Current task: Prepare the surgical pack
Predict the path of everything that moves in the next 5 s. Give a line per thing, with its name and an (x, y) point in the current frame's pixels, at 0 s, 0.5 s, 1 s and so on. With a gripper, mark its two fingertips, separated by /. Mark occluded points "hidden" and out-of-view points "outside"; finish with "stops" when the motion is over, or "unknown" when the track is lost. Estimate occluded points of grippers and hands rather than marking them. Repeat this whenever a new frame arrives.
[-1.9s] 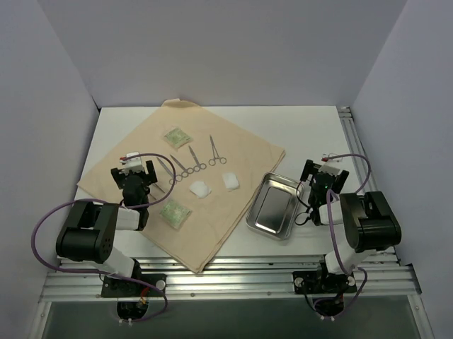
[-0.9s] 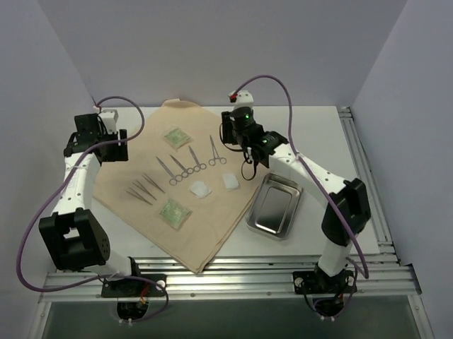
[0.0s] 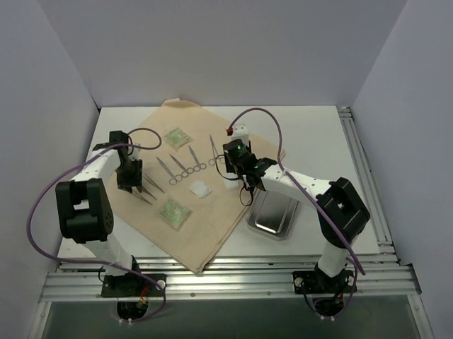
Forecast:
robot's left gripper: (132, 193)/(141, 192) (128, 197)/(138, 195) (131, 201)/(142, 198) (131, 202)/(139, 199) (134, 202)/(135, 202) (129, 197)/(132, 195) (132, 200)/(137, 198) stops
robot's right gripper: (231, 161)/(239, 160) (232, 161)/(239, 160) (234, 163)/(241, 162) (235, 167)/(241, 166) (235, 169)/(241, 168) (234, 173)/(241, 171) (235, 174)/(241, 172) (235, 174)/(240, 172) (235, 176)/(240, 174) stops

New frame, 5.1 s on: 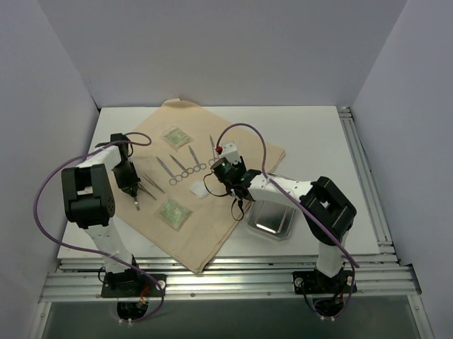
steel tweezers: (134, 196) (128, 187) (140, 157) (154, 159) (159, 159) (196, 164) (237, 169) hidden hidden hidden hidden
robot's left gripper: (133, 196)/(136, 195) (127, 184)/(130, 183) (142, 152)/(144, 151) (154, 153)/(156, 153) (157, 153)/(159, 153) (149, 155)/(166, 155) (136, 152)/(158, 151) (119, 161)/(141, 158) (117, 166)/(138, 162) stops
robot's right gripper: (234, 177)/(240, 176) (229, 172)/(238, 169) (170, 174)/(196, 161) (154, 180)/(165, 173) (160, 166)/(162, 165) (169, 163)/(169, 163) (231, 177)/(231, 177) (267, 204)/(267, 204) (262, 210)/(262, 210) (259, 213)/(259, 213) (262, 208)/(265, 210)

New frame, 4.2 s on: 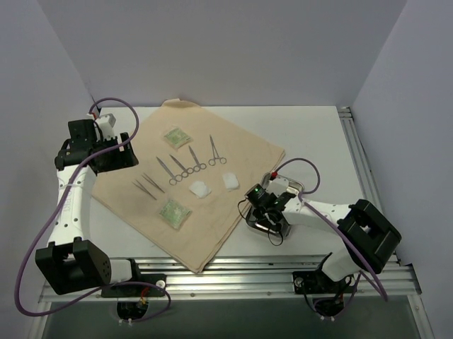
steel tweezers: (144, 189) (144, 189) (144, 189) (144, 189) (144, 189) (144, 189) (144, 189) (142, 187) (139, 180) (162, 164) (176, 163)
robot's left gripper: (117, 166)/(138, 162) (117, 166)/(138, 161) (120, 175)/(138, 171) (135, 189)/(151, 185) (139, 189)/(153, 184) (139, 191)/(151, 187) (139, 193)/(150, 188) (142, 190)/(145, 189) (139, 181)/(139, 181) (164, 154)/(164, 154) (179, 160)/(179, 160)
robot's right gripper: (260, 213)/(260, 213) (259, 211)/(261, 213) (252, 189)/(257, 191) (256, 189)/(260, 191) (260, 193)/(265, 194) (263, 194)/(266, 195) (263, 194)/(267, 195) (264, 195)/(268, 196) (260, 194)/(264, 195) (195, 174)/(209, 167) (175, 183)/(180, 177)

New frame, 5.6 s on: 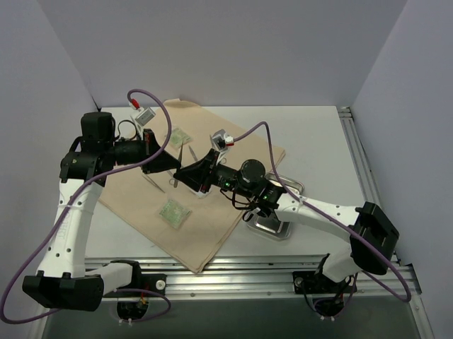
steel tweezers: (178, 166) (184, 166) (245, 183) hidden hidden hidden hidden hidden hidden hidden hidden
robot's left gripper: (181, 163)/(181, 163) (172, 159)/(185, 168) (140, 157)/(164, 160) (134, 164)/(159, 166) (133, 164)/(158, 166) (131, 164)/(156, 165) (131, 165)/(156, 166) (128, 168)/(152, 168) (135, 183)/(157, 181) (141, 183)/(160, 180) (149, 183)/(156, 181)
robot's right gripper: (175, 175)/(176, 174) (181, 175)/(181, 175) (242, 193)/(242, 193) (270, 204)/(270, 204) (265, 208)/(265, 208) (262, 212)/(262, 212) (262, 213)/(263, 213) (252, 197)/(255, 198) (254, 196)/(258, 197) stops

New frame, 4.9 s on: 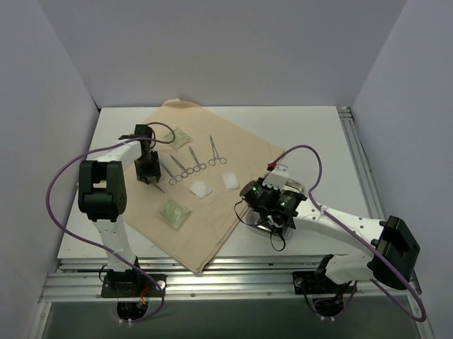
steel tweezers: (154, 183) (150, 173) (146, 163) (157, 164) (160, 170) (163, 175) (168, 175) (196, 172) (257, 186) (264, 193) (270, 200)
robot's left gripper: (148, 183)/(158, 181) (152, 182)/(152, 182) (147, 160)/(147, 160) (159, 157)/(159, 157) (165, 168)/(165, 168) (165, 171)/(165, 171) (167, 172)/(167, 172) (141, 162)/(163, 171) (122, 165)/(148, 167) stops
robot's right gripper: (255, 199)/(259, 200) (256, 198)/(259, 200) (237, 183)/(244, 183) (183, 178)/(190, 171) (163, 186)/(165, 179) (161, 184)/(161, 183) (160, 184)/(160, 184) (190, 175)/(190, 175) (258, 199)/(258, 199) (268, 213)/(268, 213) (269, 213)/(269, 213)

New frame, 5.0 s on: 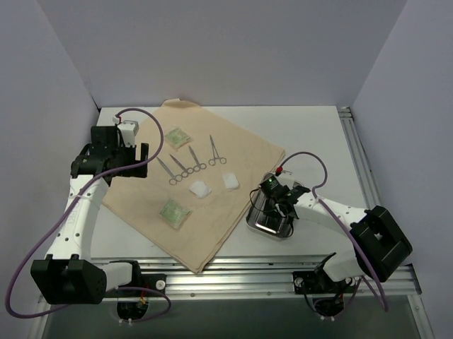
robot's left gripper: (122, 168)/(147, 170) (121, 168)/(146, 170) (120, 168)/(145, 170) (119, 169)/(145, 171) (121, 170)/(145, 171) (97, 182)/(121, 178) (100, 184)/(124, 181) stops
robot's right gripper: (269, 213)/(269, 213) (268, 211)/(268, 211) (267, 208)/(269, 209) (265, 198)/(268, 199) (248, 169)/(252, 169) (220, 135)/(227, 135) (213, 148)/(218, 148) (210, 150)/(215, 150) (211, 151)/(215, 151) (212, 152)/(214, 151) (216, 159)/(218, 159)

